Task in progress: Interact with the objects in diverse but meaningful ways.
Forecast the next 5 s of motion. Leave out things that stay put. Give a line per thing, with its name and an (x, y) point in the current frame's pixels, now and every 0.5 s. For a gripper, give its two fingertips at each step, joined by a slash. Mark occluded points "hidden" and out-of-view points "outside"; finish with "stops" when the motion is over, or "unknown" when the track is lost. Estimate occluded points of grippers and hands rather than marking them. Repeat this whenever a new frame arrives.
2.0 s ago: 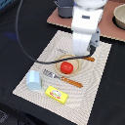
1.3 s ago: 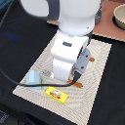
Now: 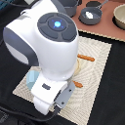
yellow butter box: hidden hidden hidden hidden hidden hidden (96, 38) (96, 31) (89, 28) (82, 32) (77, 36)
gripper: (53, 100)/(64, 83) (51, 102)/(62, 86) (53, 99)/(58, 91) (60, 97)/(64, 90) (74, 76)/(78, 68) (87, 54)/(90, 47) (98, 39)/(99, 33) (101, 29)/(101, 23) (93, 27)/(91, 22) (84, 32)/(83, 27) (78, 37)/(77, 32)

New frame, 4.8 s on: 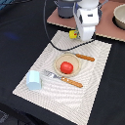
yellow butter box: (78, 35) (76, 39) (76, 39) (76, 39) (76, 39) (76, 39) hidden hidden hidden (76, 39) (76, 39)
gripper: (80, 35)/(78, 31) (78, 39)/(77, 32) (83, 37)/(80, 26) (86, 33)/(82, 22) (83, 43)/(81, 31) (77, 54)/(78, 40) (71, 62)/(77, 48) (68, 65)/(74, 52) (65, 69)/(72, 56) (62, 73)/(69, 60) (61, 73)/(66, 64)

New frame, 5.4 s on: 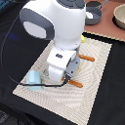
red tomato: hidden hidden (69, 64) (70, 59) (70, 57) hidden (53, 52) (49, 55) stops
gripper: (63, 72)/(68, 64) (66, 72)/(70, 64) (70, 68)/(74, 60) (72, 65)/(76, 57) (69, 57)/(72, 49) (60, 51)/(62, 44) (52, 53)/(54, 46) (47, 57)/(50, 49) (47, 56)/(50, 45) (53, 40)/(51, 29) (50, 41)/(47, 29)

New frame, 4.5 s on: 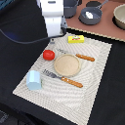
light blue milk carton: (34, 80) (34, 80) (34, 80) (34, 80) (34, 80) (34, 80) (34, 80) hidden hidden hidden (43, 67)
gripper: (53, 40)/(51, 29) (50, 41)/(47, 29) (42, 51)/(39, 38) (35, 66)/(34, 50) (32, 76)/(32, 59) (32, 78)/(32, 61) (32, 81)/(33, 63) (32, 85)/(33, 68) (31, 85)/(31, 74) (32, 86)/(33, 74) (40, 72)/(39, 60)

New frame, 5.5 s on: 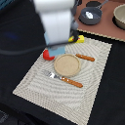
light blue milk carton: (55, 43) (65, 16) (70, 2) (67, 0) (63, 5) (60, 14) (57, 25) (56, 29) (55, 30) (56, 34) (56, 34)
gripper: (54, 42)/(50, 31) (68, 8)/(61, 0) outside outside outside (65, 12)/(56, 9) (60, 25)/(54, 19) (57, 29)/(52, 23) (57, 30)/(52, 24) (57, 33)/(53, 27) (59, 35)/(52, 25)

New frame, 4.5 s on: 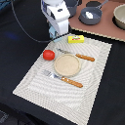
gripper: (57, 33)/(53, 27) (59, 35)/(52, 25) (61, 20)/(52, 12) (60, 15)/(52, 7) (53, 23)/(49, 13) (46, 34)/(44, 22) (44, 41)/(47, 28) (46, 46)/(51, 33) (45, 51)/(51, 37) (43, 56)/(49, 43) (42, 59)/(49, 46)

